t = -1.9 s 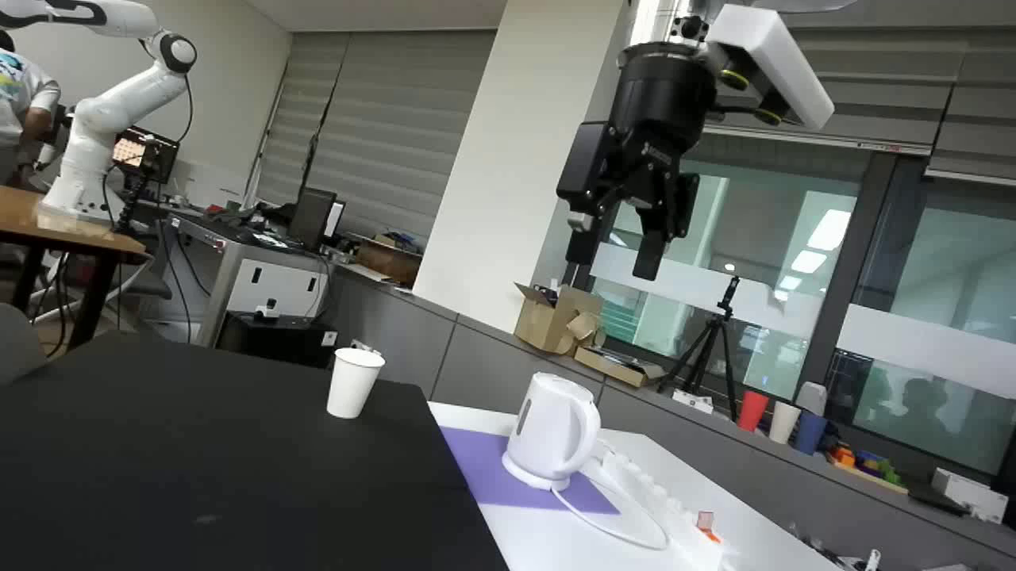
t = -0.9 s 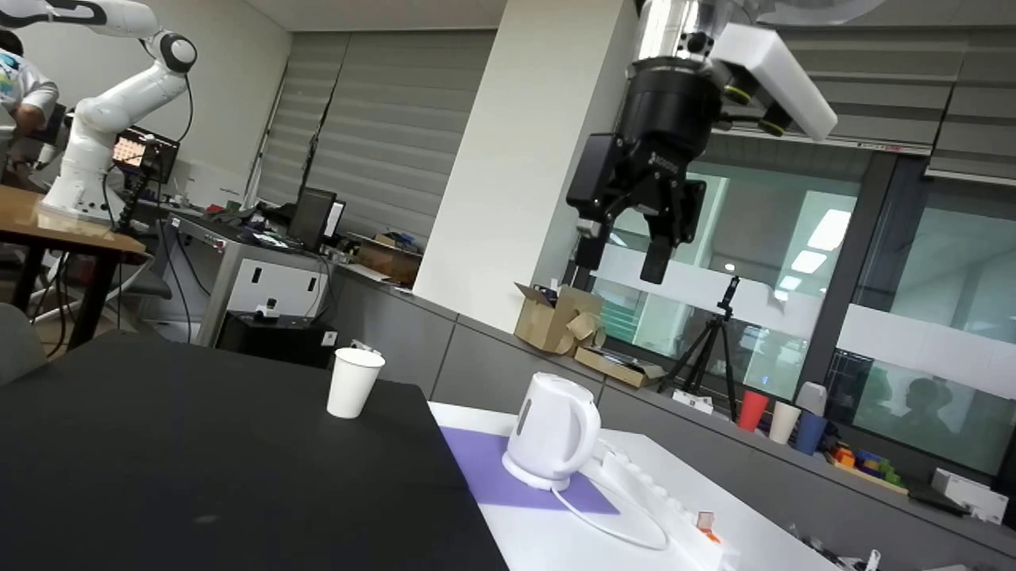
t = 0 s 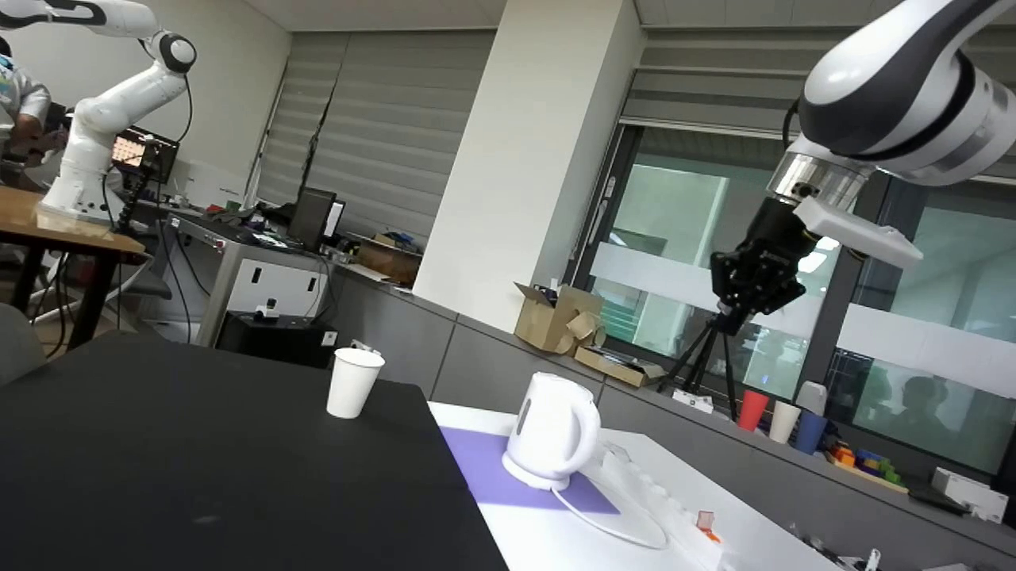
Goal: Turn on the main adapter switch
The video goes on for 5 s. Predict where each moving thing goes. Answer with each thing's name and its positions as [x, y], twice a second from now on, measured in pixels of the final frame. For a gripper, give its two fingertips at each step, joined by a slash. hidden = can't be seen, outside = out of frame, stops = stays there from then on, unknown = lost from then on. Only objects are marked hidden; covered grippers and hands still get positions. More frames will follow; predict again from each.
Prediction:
gripper: [727, 331]/[718, 328] [750, 375]/[750, 375] [753, 381]/[752, 381] [777, 457]/[776, 457] [748, 507]/[748, 507] [718, 522]/[718, 522] [721, 523]/[720, 523] [728, 529]/[728, 529] [730, 531]/[729, 532] stops

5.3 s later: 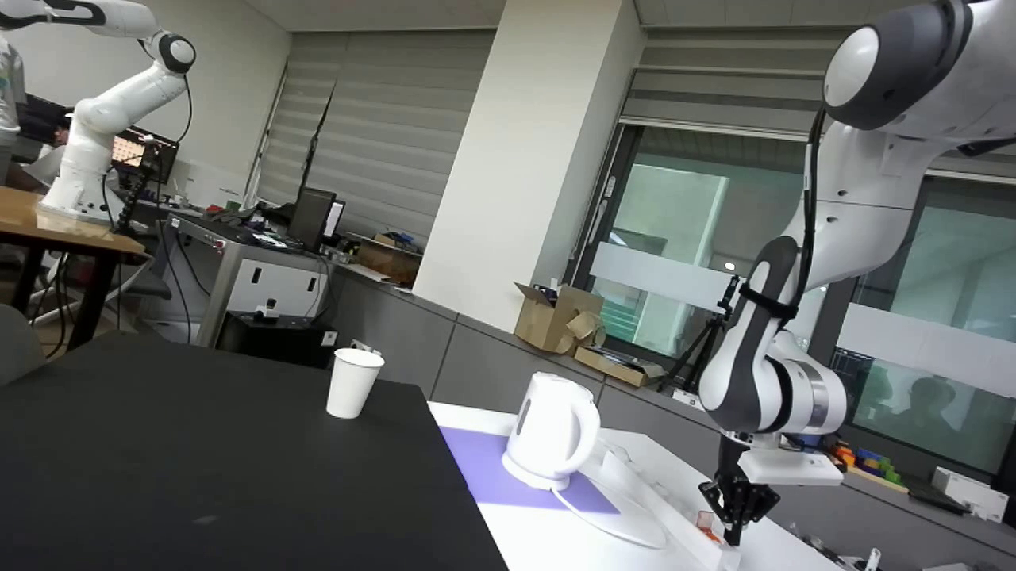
gripper: [733, 540]/[732, 540] [728, 539]/[728, 539] [716, 537]/[715, 537] [710, 534]/[709, 534] [715, 536]/[715, 536] [723, 539]/[723, 539] [717, 536]/[717, 536] [702, 490]/[702, 490] [710, 464]/[708, 464] [728, 455]/[704, 457] [741, 447]/[699, 453]

